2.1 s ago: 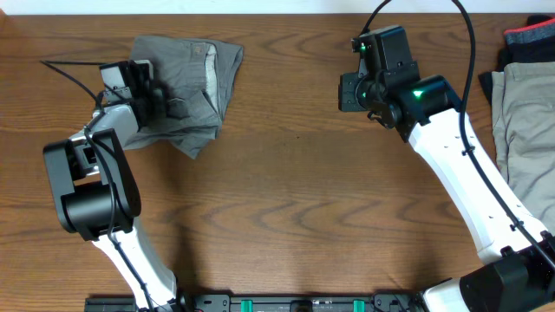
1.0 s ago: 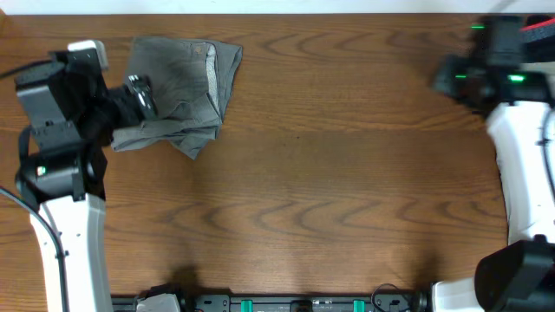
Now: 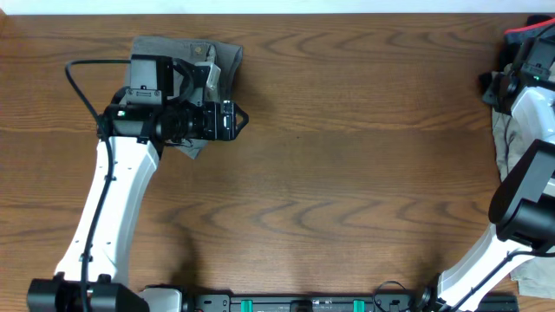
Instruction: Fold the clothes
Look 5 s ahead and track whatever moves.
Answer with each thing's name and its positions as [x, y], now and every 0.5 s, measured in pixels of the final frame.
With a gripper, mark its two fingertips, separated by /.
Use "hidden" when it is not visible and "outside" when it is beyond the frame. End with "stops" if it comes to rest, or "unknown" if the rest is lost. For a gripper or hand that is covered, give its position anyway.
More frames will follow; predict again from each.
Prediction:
light khaki shorts: [532, 172] [532, 172] [532, 172] [532, 172] [532, 172] [532, 170] [531, 161] [515, 152] [438, 143] [389, 138] [379, 143]
robot's left gripper: [216, 115]/[248, 119] [217, 115]/[248, 118] [217, 115]/[248, 118] [217, 115]/[248, 118] [216, 116]/[248, 119] [216, 116]/[248, 119] [216, 116]/[248, 119] [217, 114]/[247, 117] [213, 110]/[243, 113] [200, 103]/[231, 107] [243, 109]/[249, 110]
robot's right gripper: [502, 96]/[522, 105] [494, 108]/[526, 119] [495, 113]/[513, 119] [491, 116]/[515, 123] [489, 117]/[511, 123] [505, 127]/[509, 128] [524, 112]/[524, 112] [528, 66]/[528, 66] [385, 79]/[385, 79] [316, 110]/[328, 99] [362, 96]/[369, 95]

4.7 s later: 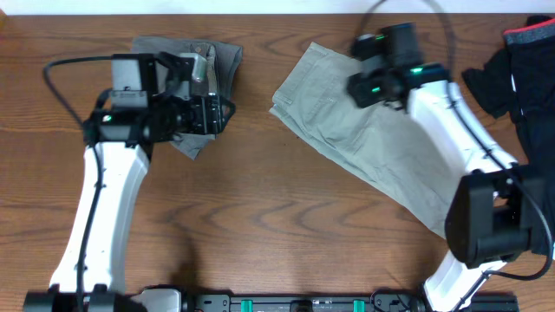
folded dark gray shorts: [176, 94] [176, 94] [176, 94] [174, 93] [166, 91] [160, 89] [159, 89] [159, 89] [153, 87] [139, 87] [135, 88]
light khaki shorts: [387, 139] [373, 145] [360, 152] [349, 158] stops
robot's left gripper: [209, 105]/[236, 108] [248, 110]/[253, 111] [232, 118]/[243, 119] [204, 100]/[206, 100] [176, 119]/[177, 119] [156, 119]/[160, 119] [139, 95]/[165, 90] [154, 84]/[178, 82] [179, 87]/[184, 87] [154, 78]/[159, 75] [139, 80]/[161, 72]
robot's right gripper: [351, 88]/[365, 84] [351, 114]/[357, 113] [310, 158]/[312, 156] [320, 143]/[322, 141] [375, 125]/[377, 125] [399, 151]/[401, 151] [416, 162]/[417, 162] [432, 135]/[434, 137] [420, 101]/[423, 102] [414, 130]/[418, 132] [432, 165]/[432, 165]

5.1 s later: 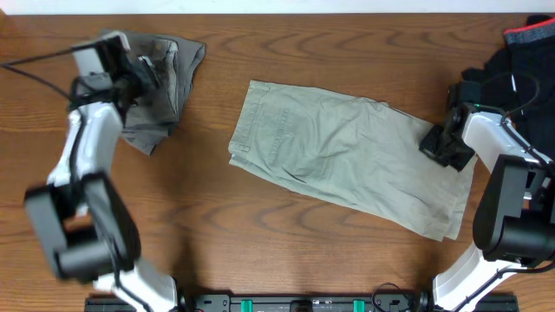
light khaki shorts: [352, 156] [356, 147] [359, 141] [359, 141] [358, 141] [356, 142] [356, 142] [356, 142] [357, 143] [358, 144] [361, 148]
robot's left gripper: [131, 73]/[155, 64] [158, 109]/[185, 102] [198, 150]/[226, 151] [225, 155]/[249, 158] [245, 159]/[246, 159] [238, 135]/[239, 135] [238, 134]/[239, 134] [237, 134]/[238, 134] [237, 134]/[238, 134] [237, 135]/[238, 135] [232, 141]/[233, 142]
robot's right gripper: [438, 156]/[438, 156] [439, 123]/[440, 124] [427, 103]/[436, 106] [424, 115]/[434, 118] [426, 130]/[437, 134] [451, 169]/[464, 179] [447, 202]/[460, 213] [447, 204]/[461, 217] [452, 197]/[458, 204] [459, 194]/[459, 194] [527, 139]/[527, 139]

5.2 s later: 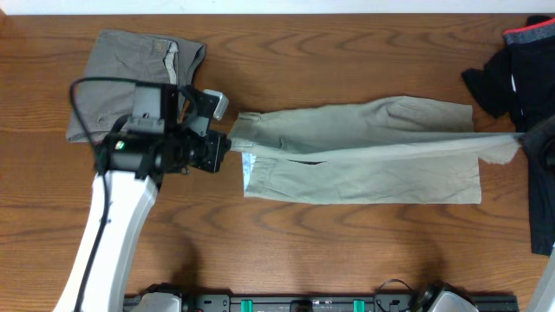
light khaki shorts: [364, 153] [355, 169] [346, 183] [340, 175] [332, 196] [332, 163] [346, 100] [337, 106] [328, 151] [368, 93] [319, 133]
robot's left gripper: [228, 144]/[229, 144] [213, 151]/[214, 151] [189, 142]/[190, 143] [166, 135]/[167, 136] [152, 153]/[154, 155] [125, 117]/[127, 117] [173, 27]/[174, 27] [111, 122]/[113, 123] [140, 43]/[141, 44] [188, 34]/[189, 35] [141, 38]/[143, 39]
robot's right gripper: [540, 134]/[540, 134] outside outside outside outside outside outside outside outside outside outside

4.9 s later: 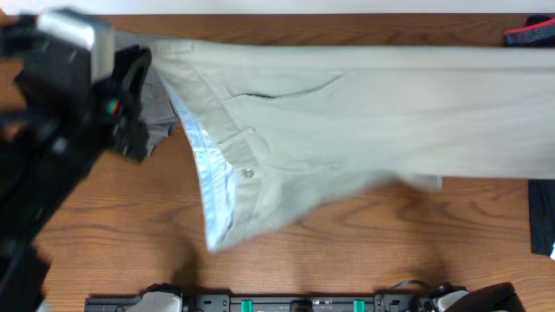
light khaki shorts: [338, 126] [214, 164] [194, 148] [196, 146] [199, 143] [196, 141] stops
robot's left gripper: [142, 49]/[143, 50] [179, 15]/[181, 15] [186, 17]/[187, 17] [181, 12]/[183, 13] outside outside outside outside outside outside outside
robot's right gripper: outside outside [452, 31]/[464, 33] [314, 108]/[325, 103] [282, 149]/[291, 141] [285, 147]/[293, 140] [295, 126]/[308, 113] [362, 104]/[400, 61] [316, 150]/[345, 124] [282, 199]/[293, 182] [287, 189]/[287, 189]

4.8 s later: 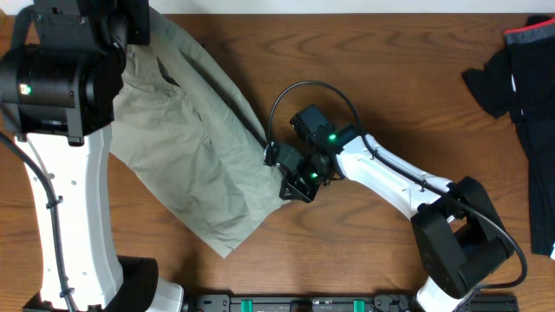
light khaki shorts: [193, 139] [193, 139] [193, 139] [193, 139] [235, 134] [278, 129] [312, 124] [309, 116] [306, 107] stops
robot's left gripper: outside outside outside outside outside [148, 3]/[151, 4] [146, 9]/[149, 10] outside [193, 5]/[233, 15] [114, 15]/[172, 23] [154, 85]/[201, 89]
robot's right gripper: [281, 196]/[283, 192] [293, 181]/[303, 169] [275, 196]/[285, 177] [290, 180]/[290, 180] [431, 97]/[431, 97] outside outside [472, 27]/[472, 27] [414, 46]/[430, 50] [456, 76]/[483, 80] [381, 139]/[399, 140]

